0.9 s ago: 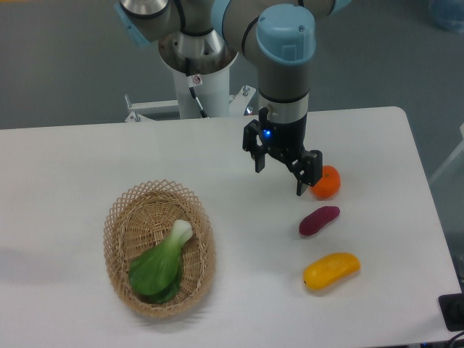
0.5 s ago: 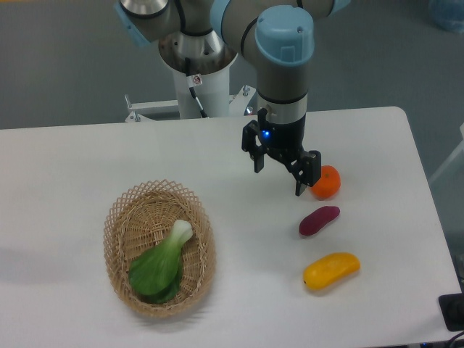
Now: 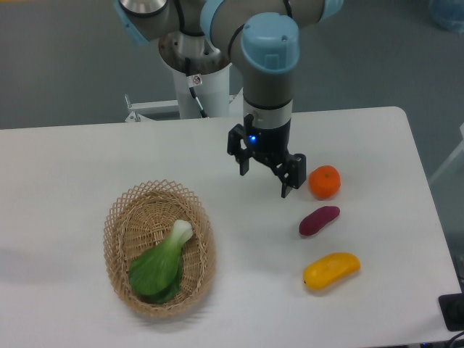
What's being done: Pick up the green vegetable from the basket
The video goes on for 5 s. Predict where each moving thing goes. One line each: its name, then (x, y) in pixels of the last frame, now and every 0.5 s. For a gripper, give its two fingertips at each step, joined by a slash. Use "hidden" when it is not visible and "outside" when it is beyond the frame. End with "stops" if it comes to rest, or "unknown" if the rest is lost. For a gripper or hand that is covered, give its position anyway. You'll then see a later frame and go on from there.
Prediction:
green bok choy: (159, 267) (159, 267) (159, 267) (159, 267) (159, 267) (159, 267) (159, 267) (160, 268) (166, 269) (194, 267) (222, 265)
gripper: (285, 194)/(247, 173) (249, 210)/(210, 195) (208, 231)/(171, 215) (196, 237)/(162, 220) (195, 244)/(162, 227) (194, 244)/(163, 227) (189, 245)/(170, 235) (187, 244)/(173, 237) (188, 243)/(175, 237) (203, 243)/(188, 237) (250, 237)/(233, 230)

